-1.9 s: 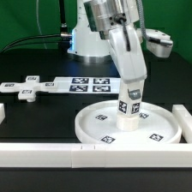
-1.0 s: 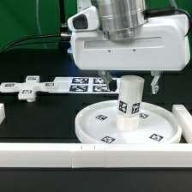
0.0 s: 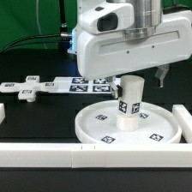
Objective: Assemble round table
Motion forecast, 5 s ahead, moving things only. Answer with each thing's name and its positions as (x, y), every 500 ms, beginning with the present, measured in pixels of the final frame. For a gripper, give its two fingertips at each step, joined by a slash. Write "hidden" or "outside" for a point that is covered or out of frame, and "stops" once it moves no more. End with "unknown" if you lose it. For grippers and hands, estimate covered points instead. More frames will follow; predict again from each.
gripper: (121, 96)/(153, 88) (120, 99)/(147, 87) (134, 101)/(143, 89) (135, 103)/(134, 89) (145, 103)/(130, 89) (145, 103)/(123, 90) (137, 101)/(124, 92) (133, 100)/(127, 91) (129, 100)/(130, 91) (123, 99)/(136, 92) (121, 97)/(140, 94)

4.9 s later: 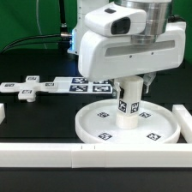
gripper: (121, 97)/(139, 93) (118, 95)/(140, 95) (119, 94)/(140, 98) (121, 93)/(136, 100) (127, 93)/(134, 101) (130, 93)/(132, 102) (127, 90)/(137, 104) (120, 92)/(145, 100) (115, 94)/(149, 96) (114, 97)/(149, 92) (114, 100)/(145, 90)

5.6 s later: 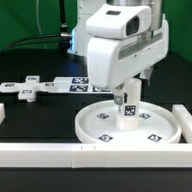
gripper: (123, 102)/(141, 89) (126, 103)/(131, 89) (134, 104)/(124, 89) (133, 104)/(116, 90) (120, 98)/(116, 95) (116, 96)/(116, 96) (119, 97)/(115, 93) (127, 102)/(113, 89) (139, 103)/(124, 89) (133, 101)/(125, 91) (130, 100)/(127, 91)

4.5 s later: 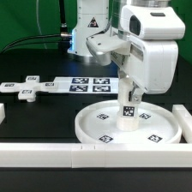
gripper: (133, 101)/(125, 91) (130, 100)/(127, 91) (127, 100)/(133, 91) (121, 98)/(137, 92) (119, 97)/(139, 94) (118, 94)/(140, 96) (121, 93)/(140, 98) (121, 92)/(141, 99) (118, 88)/(151, 94) (116, 77)/(146, 81) (93, 76)/(125, 77)

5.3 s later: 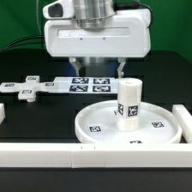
gripper: (84, 77)/(115, 78) (52, 78)/(82, 77) (45, 75)/(76, 73) (38, 74)/(68, 72) (30, 77)/(57, 73) (28, 78)/(50, 73) (16, 79)/(38, 73) (15, 84)/(39, 77) (16, 85)/(39, 79) (15, 88)/(38, 81) (17, 92)/(40, 84)

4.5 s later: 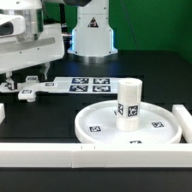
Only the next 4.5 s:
white cross-shaped table base: (29, 88) (29, 88) (29, 88) (36, 85) (60, 76) (80, 68) (92, 64) (104, 60) (117, 56) (122, 59)
gripper: (15, 88)/(38, 81) (17, 92)/(40, 84) (17, 94)/(40, 86) (23, 93)/(38, 87) (45, 84)/(61, 79) (74, 70)/(93, 65) (78, 65)/(96, 60) (98, 58)/(116, 53) (110, 61)/(127, 56) (114, 63)/(130, 58)

